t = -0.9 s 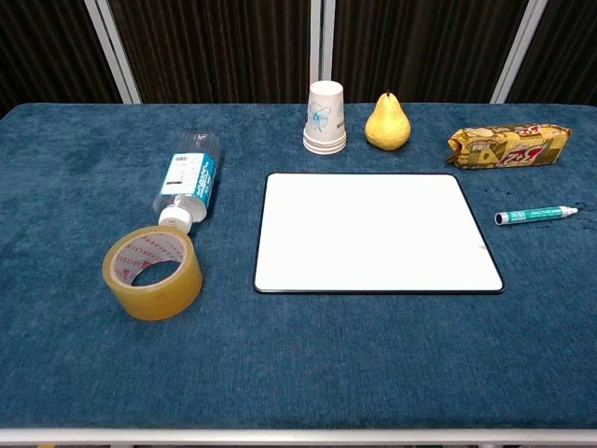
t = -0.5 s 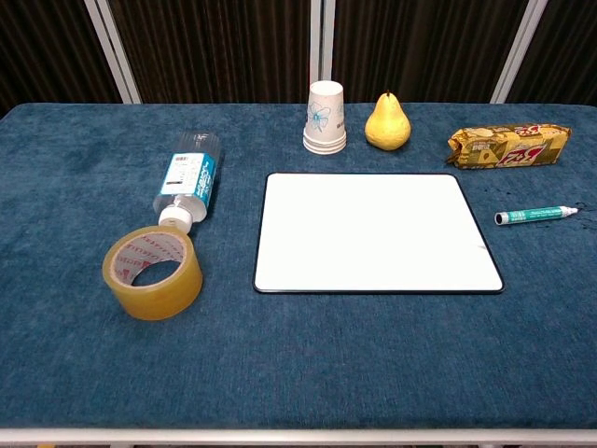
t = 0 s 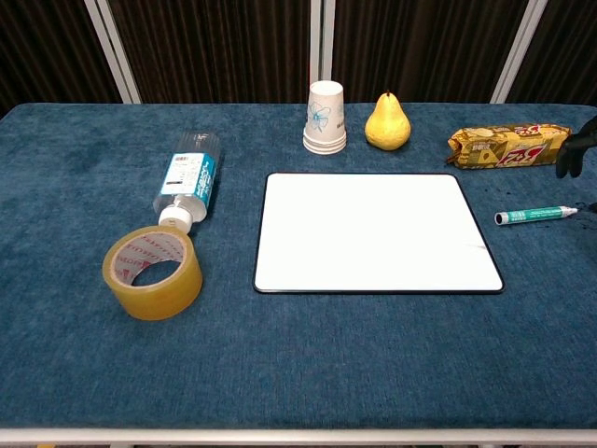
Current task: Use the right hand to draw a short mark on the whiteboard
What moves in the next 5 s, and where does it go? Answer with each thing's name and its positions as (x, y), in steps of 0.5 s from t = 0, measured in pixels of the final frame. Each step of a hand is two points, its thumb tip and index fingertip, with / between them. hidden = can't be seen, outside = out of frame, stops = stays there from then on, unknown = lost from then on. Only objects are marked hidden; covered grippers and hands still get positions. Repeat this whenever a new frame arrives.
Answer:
green and white marker: (536, 215) (536, 215) (535, 215) (483, 193) (380, 168) (334, 175) (318, 182) (352, 172) (328, 187) (330, 187) (383, 169)
right robot hand: (590, 207)/(561, 175) (531, 224)/(511, 204) (517, 227)/(503, 211) (466, 195)/(456, 176) (370, 150)/(372, 131) (326, 153)/(332, 136) (310, 161)/(315, 146) (343, 152)/(350, 134) (317, 168)/(322, 150) (320, 169)/(326, 151) (374, 153)/(377, 135)

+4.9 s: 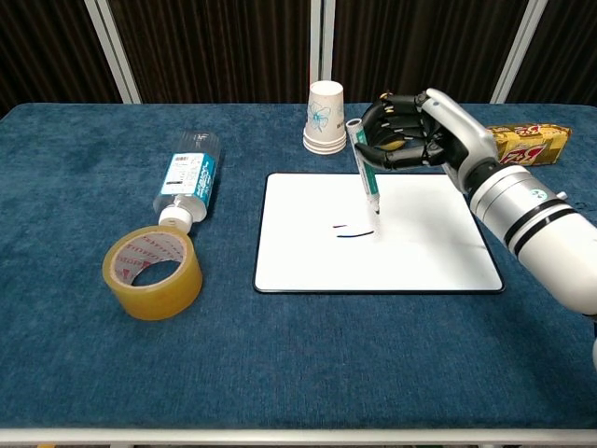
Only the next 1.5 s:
green and white marker: (366, 166) (451, 179) (517, 194) (512, 212)
right robot hand: (358, 147)/(364, 128) (437, 178)/(432, 162) (503, 202)/(484, 182) (509, 194)/(474, 156)

